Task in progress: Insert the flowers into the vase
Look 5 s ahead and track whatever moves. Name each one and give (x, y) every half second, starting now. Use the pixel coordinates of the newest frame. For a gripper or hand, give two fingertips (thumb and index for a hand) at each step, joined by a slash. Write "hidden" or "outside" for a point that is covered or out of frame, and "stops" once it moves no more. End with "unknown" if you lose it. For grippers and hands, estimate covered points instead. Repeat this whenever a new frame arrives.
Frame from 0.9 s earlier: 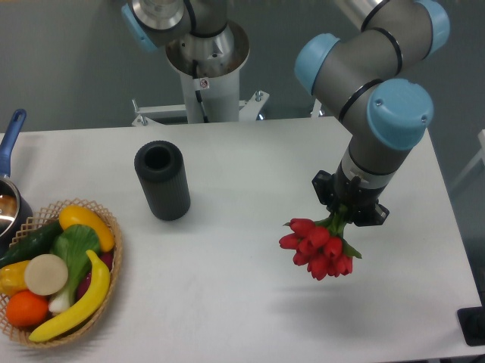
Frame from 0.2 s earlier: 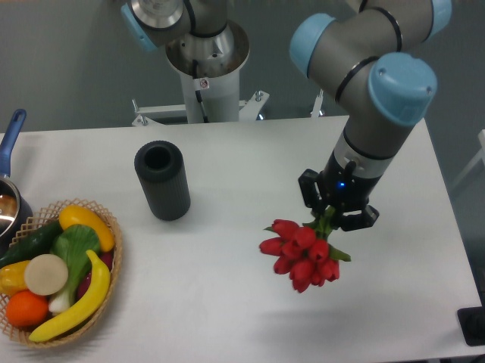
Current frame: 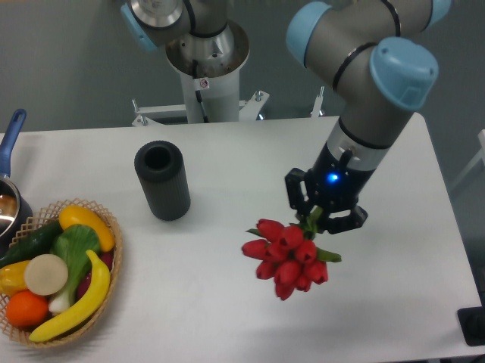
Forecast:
red tulip bouquet: (290, 253) (218, 223) (153, 175) (136, 121) (135, 107) (134, 115) (133, 129) (142, 137) (149, 140) (158, 133) (159, 132)
black cylindrical vase: (162, 181) (162, 181) (162, 181) (162, 181) (162, 181) (162, 181) (161, 178) (163, 175) (164, 172) stops
gripper: (308, 235)/(303, 232) (242, 245)/(238, 241) (158, 192)/(154, 187) (134, 142)/(130, 137) (137, 129)/(133, 125) (136, 134)/(132, 130) (134, 143)/(129, 137) (146, 154)/(138, 145) (161, 159)/(146, 144) (176, 150)/(149, 128) (186, 146)/(156, 123)

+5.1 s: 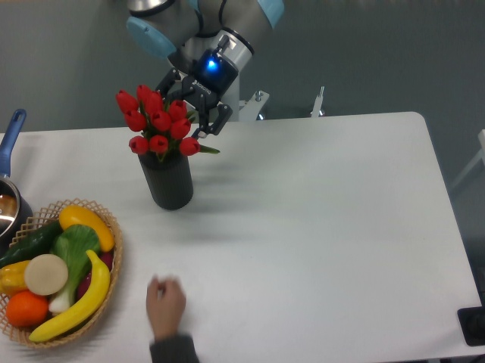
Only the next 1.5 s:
red tulip bouquet: (159, 132) (159, 131) (157, 165) (199, 252)
black cylindrical vase: (166, 172) (165, 169) (170, 198) (206, 278)
human hand: (155, 278)/(170, 279) (143, 191)/(199, 176) (150, 221)/(201, 202) (183, 293)/(237, 284)
gripper: (187, 145)/(156, 123) (236, 142)/(198, 124) (309, 139)/(266, 127) (378, 162)/(335, 147)

